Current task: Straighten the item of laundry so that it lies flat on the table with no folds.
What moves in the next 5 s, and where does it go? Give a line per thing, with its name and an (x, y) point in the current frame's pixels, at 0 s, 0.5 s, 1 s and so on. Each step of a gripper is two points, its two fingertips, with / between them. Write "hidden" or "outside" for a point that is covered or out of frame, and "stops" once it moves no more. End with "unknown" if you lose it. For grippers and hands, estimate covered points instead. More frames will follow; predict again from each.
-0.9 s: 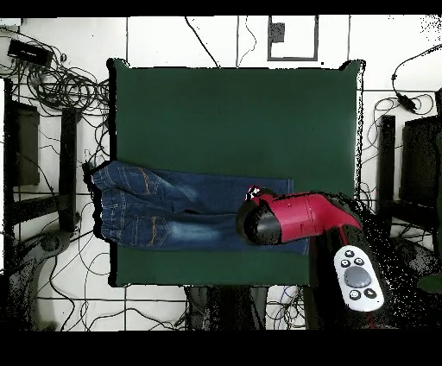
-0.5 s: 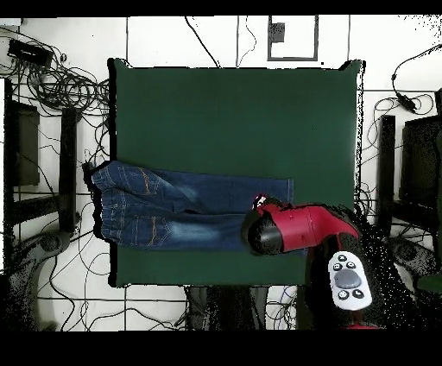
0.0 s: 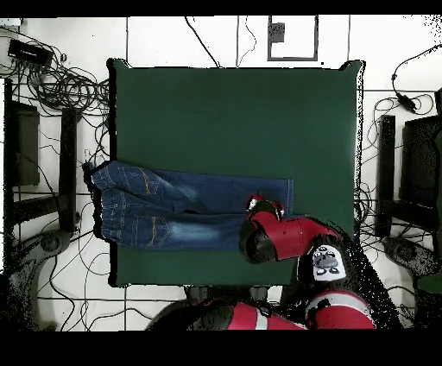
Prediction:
robot gripper: (256, 206)/(273, 208) (263, 203)/(280, 206) (275, 202)/(291, 207) (291, 206)/(303, 217) (293, 206)/(302, 219) (294, 206)/(302, 220) (291, 205)/(301, 218) (280, 204)/(293, 213) (273, 203)/(285, 209) (277, 204)/(282, 208) (280, 205)/(284, 207)

